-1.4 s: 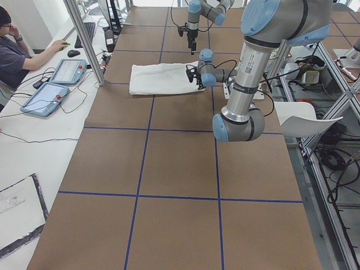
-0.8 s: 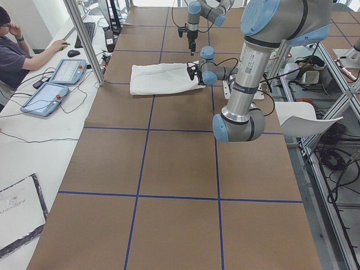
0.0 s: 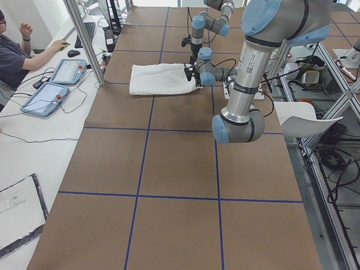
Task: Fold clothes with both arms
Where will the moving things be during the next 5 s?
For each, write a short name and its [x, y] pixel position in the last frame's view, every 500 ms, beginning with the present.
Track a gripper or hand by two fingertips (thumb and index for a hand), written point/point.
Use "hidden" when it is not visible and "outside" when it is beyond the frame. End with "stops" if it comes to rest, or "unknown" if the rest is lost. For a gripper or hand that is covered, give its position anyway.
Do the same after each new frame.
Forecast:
white cloth: [165, 79] [165, 79] [165, 79] [165, 79] [165, 79] [166, 79] [166, 78] [173, 80] [180, 82] [187, 84] [184, 85]
robot's left gripper: [197, 86]/[196, 85] [196, 86]/[196, 85] [196, 86]/[196, 86] [196, 86]/[196, 86] [196, 87]/[196, 87] [196, 88]/[196, 87] [196, 86]/[196, 85] [200, 80]/[200, 80] [214, 73]/[214, 72] [220, 72]/[220, 71] [204, 74]/[204, 73]
robot's right gripper: [193, 68]/[198, 61] [193, 71]/[201, 65] [195, 73]/[203, 68] [195, 72]/[203, 67] [196, 72]/[202, 69] [198, 72]/[199, 71] [197, 70]/[197, 70] [198, 66]/[198, 66] [209, 62]/[210, 62] [212, 59]/[213, 59] [197, 60]/[198, 60]

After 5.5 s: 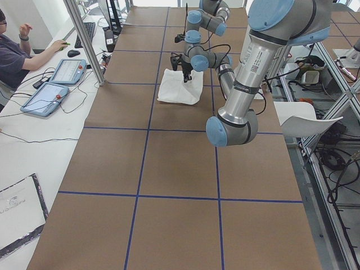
hand on the left: [21, 28]/[29, 25] [21, 27]/[28, 23] [21, 26]/[27, 22] [20, 26]/[25, 21] [19, 26]/[22, 20] [19, 32]/[22, 27] [19, 37]/[22, 34] stops
hand on the right: [64, 42]/[68, 44] [64, 42]/[68, 44] [60, 40]/[65, 42] [49, 34]/[55, 36] [38, 28]/[46, 29] [29, 32]/[34, 32] [20, 36]/[23, 34] stops
robot's left gripper: [185, 82]/[185, 81] [179, 84]/[179, 84] [172, 89]/[171, 89] [170, 90]/[169, 89] [167, 91]/[166, 88] [158, 97]/[154, 86] [146, 106]/[143, 94] [142, 110]/[140, 98] stops
robot's right gripper: [187, 67]/[187, 67] [179, 71]/[179, 71] [172, 71]/[172, 71] [170, 72]/[171, 72] [167, 73]/[170, 71] [165, 71]/[172, 67] [172, 76]/[177, 70] [184, 85]/[186, 78] [173, 89]/[174, 81] [150, 86]/[152, 78] [144, 78]/[145, 70]

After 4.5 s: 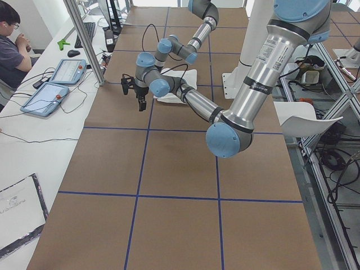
hand on the right: [20, 37]/[23, 34] [20, 37]/[24, 35] [20, 37]/[24, 35] [22, 39]/[27, 36] [26, 41]/[34, 38] [26, 41]/[34, 38] [26, 40]/[32, 38] [25, 40]/[30, 37] stops
robot's right gripper: [150, 86]/[151, 78] [144, 77]/[145, 69] [148, 67]/[147, 59] [156, 72]/[156, 66] [163, 77]/[163, 72] [165, 76]/[165, 72] [164, 75]/[164, 70] [164, 76]/[164, 71] [165, 77]/[165, 73] [165, 75]/[165, 74] [164, 72]/[164, 72]

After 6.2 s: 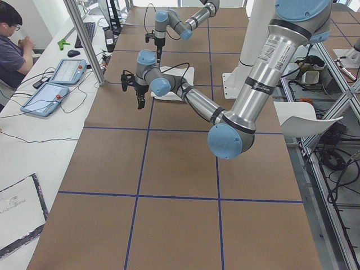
robot's left gripper: [140, 109]/[138, 96] [136, 117]/[138, 104] [122, 148]/[132, 134] [128, 172]/[139, 157] [135, 186]/[144, 169] [142, 195]/[149, 177] [145, 200]/[152, 181] [145, 200]/[152, 180] [144, 199]/[151, 180] stops
robot's right gripper: [158, 62]/[159, 58] [156, 40]/[155, 34] [162, 17]/[159, 12] [173, 10]/[170, 5] [174, 10]/[172, 5] [175, 10]/[174, 6] [177, 9]/[177, 6] [177, 6]/[178, 3] stops

